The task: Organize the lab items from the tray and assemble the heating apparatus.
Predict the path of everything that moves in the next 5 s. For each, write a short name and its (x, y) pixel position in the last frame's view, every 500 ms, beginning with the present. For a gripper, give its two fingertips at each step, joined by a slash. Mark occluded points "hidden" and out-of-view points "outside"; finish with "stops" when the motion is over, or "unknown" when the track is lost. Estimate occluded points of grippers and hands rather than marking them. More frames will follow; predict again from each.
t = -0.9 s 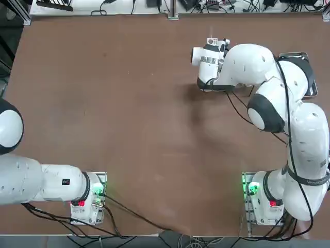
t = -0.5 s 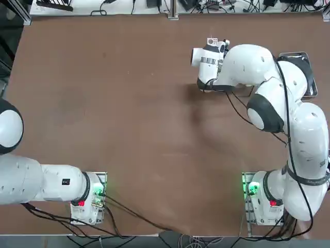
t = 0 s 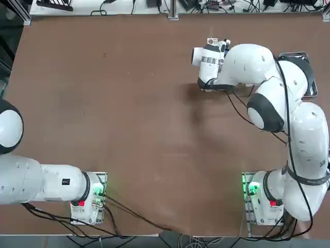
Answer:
right gripper: (204, 64)/(223, 64) (205, 62)/(224, 62) (205, 61)/(224, 62) (205, 61)/(224, 61) (205, 59)/(224, 60) (206, 56)/(225, 58) (218, 51)/(235, 54) (235, 51)/(251, 51) (258, 46)/(273, 42) (271, 33)/(289, 29) (280, 24)/(298, 24)

